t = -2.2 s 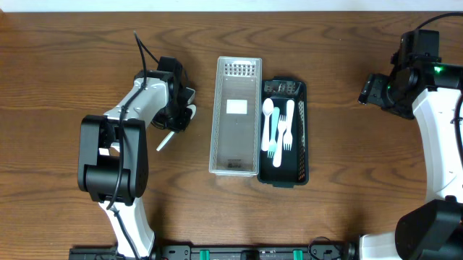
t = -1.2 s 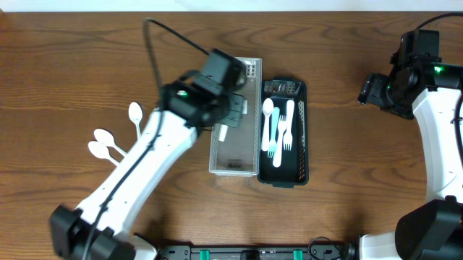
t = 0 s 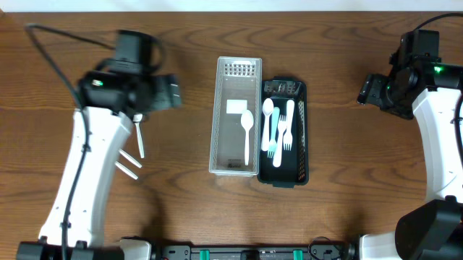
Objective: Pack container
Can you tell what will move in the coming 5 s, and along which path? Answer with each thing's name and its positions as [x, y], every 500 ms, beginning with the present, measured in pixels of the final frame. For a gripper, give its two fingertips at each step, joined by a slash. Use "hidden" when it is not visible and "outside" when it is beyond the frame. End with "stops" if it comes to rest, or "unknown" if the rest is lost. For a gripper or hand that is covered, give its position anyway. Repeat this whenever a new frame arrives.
white plastic spoon: [137, 129] [137, 129] [137, 129] [137, 129] [142, 127] [144, 129] [191, 120] [235, 113] [229, 128] stops
robot's left gripper: [128, 98]/[168, 92] [107, 114]/[141, 104] [125, 124]/[157, 118] [130, 130]/[159, 125] [141, 130]/[149, 128] [144, 130]/[146, 129] [177, 108]/[178, 109] [240, 108]/[241, 108] [233, 119]/[245, 123] [173, 99]/[192, 98] [79, 151]/[94, 132]

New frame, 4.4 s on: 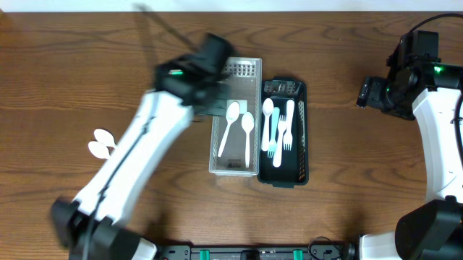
white plastic spoon: [112, 160] [112, 160] [112, 160] [112, 160] [112, 160] [110, 163] [109, 164] [109, 165] [134, 159] [196, 142] [233, 140]
robot's left gripper: [199, 100]/[216, 102] [86, 136]/[103, 119] [83, 179]/[96, 155] [85, 170]/[102, 146] [94, 175]/[111, 154] [99, 173]/[112, 157] [103, 168]/[109, 160] [106, 168]/[106, 168] [121, 132]/[122, 131] [222, 109]/[223, 109] [228, 126]/[241, 129]

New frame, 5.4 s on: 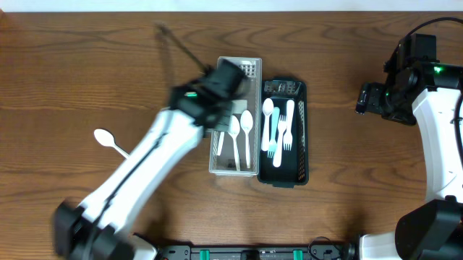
white plastic spoon: [116, 147] [116, 147] [116, 147] [116, 149] [117, 149] [117, 149] [146, 138] [186, 133] [229, 134] [229, 140] [229, 142]
robot's left gripper: [201, 112]/[217, 115] [85, 136]/[108, 116] [97, 162]/[117, 139] [109, 162]/[129, 140] [119, 154]/[124, 148] [121, 152]/[121, 151] [134, 144]/[135, 144] [210, 132]/[211, 132] [230, 132]/[231, 132] [226, 131]/[240, 135] [194, 95]/[232, 103]
robot's right gripper: [360, 106]/[391, 114] [359, 108]/[391, 116] [359, 108]/[391, 117] [359, 108]/[391, 117] [359, 109]/[391, 118] [359, 110]/[391, 118] [359, 110]/[391, 119] [359, 111]/[391, 119] [359, 111]/[391, 119] [359, 111]/[391, 119] [355, 91]/[392, 100]

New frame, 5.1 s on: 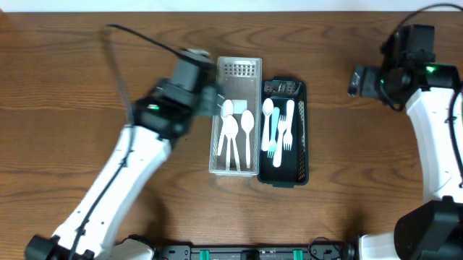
robot's left gripper: [173, 84]/[212, 89] [109, 80]/[148, 72] [88, 106]/[131, 93] [100, 155]/[140, 144] [100, 157]/[140, 145] [101, 157]/[140, 145] [101, 157]/[141, 145] [101, 157]/[141, 145] [101, 157]/[141, 145] [101, 157]/[141, 145] [104, 178]/[144, 168]
robot's right gripper: [350, 80]/[387, 87] [330, 52]/[369, 50] [342, 84]/[383, 84] [340, 145]/[379, 148] [339, 151]/[377, 153] [343, 150]/[382, 154] [350, 163]/[391, 165] [340, 143]/[378, 144] stops

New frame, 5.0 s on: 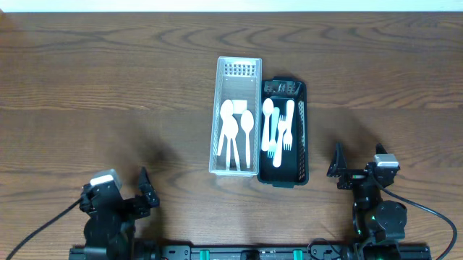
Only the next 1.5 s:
robot's left gripper: [104, 178]/[144, 168] [108, 146]/[148, 140] [113, 149]/[153, 144] [113, 149]/[153, 144]

